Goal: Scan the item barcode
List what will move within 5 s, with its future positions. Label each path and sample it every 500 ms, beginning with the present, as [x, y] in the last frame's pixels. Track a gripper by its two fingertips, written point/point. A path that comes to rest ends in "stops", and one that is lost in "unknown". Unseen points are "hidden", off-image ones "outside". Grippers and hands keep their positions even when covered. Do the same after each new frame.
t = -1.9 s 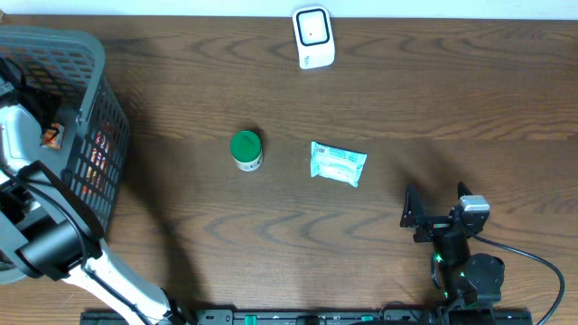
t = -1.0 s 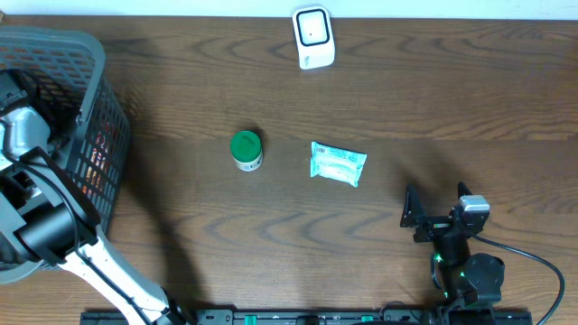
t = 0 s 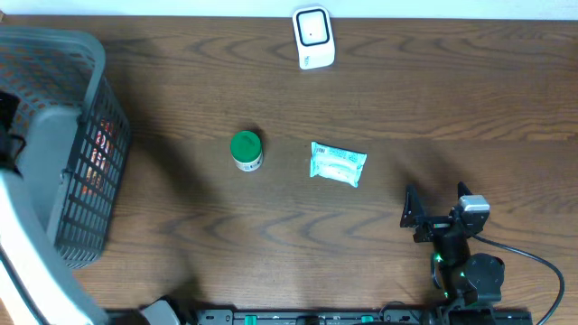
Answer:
robot's left gripper: outside [162, 73]/[172, 65] [308, 119]/[320, 118] [334, 155]/[345, 156] [376, 173]/[386, 176] [377, 185]/[388, 189] [360, 166]/[399, 183] [223, 70]/[272, 68] [17, 113]/[57, 73] [13, 152]/[53, 118] [38, 156]/[82, 137]

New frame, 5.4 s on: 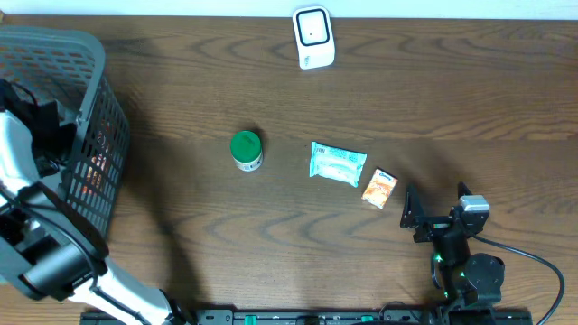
red candy bar: [97, 158] [94, 159] [84, 164] [52, 177] [25, 144] [70, 75] [199, 83] [291, 115] [296, 142] [295, 153] [294, 155]
robot's left gripper: [64, 166]/[103, 151] [80, 178]/[117, 164] [79, 183]/[94, 176] [60, 200]/[61, 199] [26, 162]/[28, 160] [74, 94]/[76, 93] [225, 87]/[226, 87] [285, 137]/[286, 138] [294, 157]/[295, 157] [294, 169]/[296, 169] [294, 171]/[295, 171]

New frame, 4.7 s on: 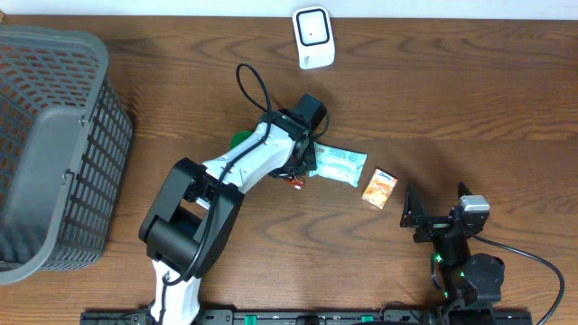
red candy bar: [294, 154] [291, 156] [286, 158] [286, 158] [286, 158] [286, 158] [286, 158] [286, 158] [292, 161] [287, 161] [284, 160]
robot's left gripper: [294, 169]/[296, 169] [287, 173]/[289, 173] [268, 149]/[301, 144] [274, 131]/[318, 125] [272, 119]/[314, 115] [280, 115]/[320, 114] [273, 126]/[311, 123] [276, 134]/[307, 130] [284, 140]/[302, 138] [264, 130]/[296, 129] [265, 129]/[301, 124]

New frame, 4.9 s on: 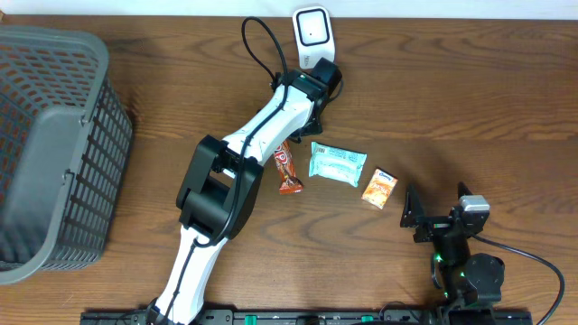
red candy bar: [284, 160] [286, 159] [288, 158] [301, 157] [330, 156] [353, 157] [353, 166] [353, 172] [353, 174] [362, 183] [365, 185]
robot's left gripper: [264, 129]/[300, 125] [268, 132]/[302, 126] [279, 133]/[283, 133] [285, 122]/[287, 122] [356, 111]/[358, 111] [369, 135]/[371, 134] [373, 152]/[374, 151] [374, 152]/[376, 152] [375, 157]/[376, 157] [373, 150]/[385, 144] [366, 137]/[384, 129]

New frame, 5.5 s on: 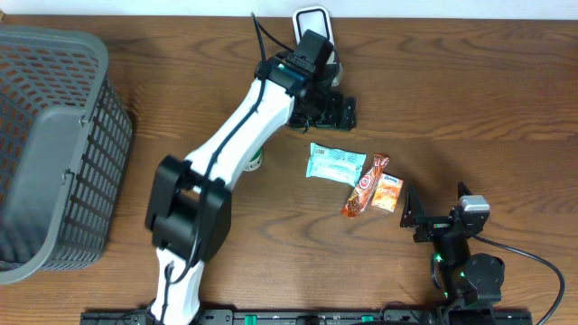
robot's left gripper: [320, 121]/[357, 123] [297, 146]/[331, 167] [287, 161]/[319, 184] [302, 68]/[353, 100] [198, 68]/[260, 100] [189, 89]/[249, 112] [252, 69]/[299, 87] [279, 141]/[322, 142] [292, 186]/[327, 171] [310, 202]/[338, 186] [326, 224]/[352, 202]

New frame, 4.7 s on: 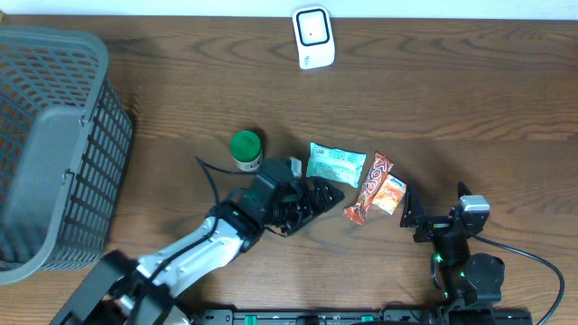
red candy bar: [369, 188] [369, 188] [369, 188] [369, 188] [377, 181] [377, 178] [357, 159] [329, 145] [314, 148] [336, 178] [334, 183]
robot's left gripper: [317, 214]/[344, 196] [331, 224]/[355, 201] [342, 218]/[362, 193] [348, 217]/[367, 191] [362, 207]/[371, 196] [365, 205]/[366, 204] [355, 190]/[357, 189] [297, 157]/[299, 158] [284, 156]/[285, 157] [314, 190]/[315, 191] [312, 200]/[318, 208]

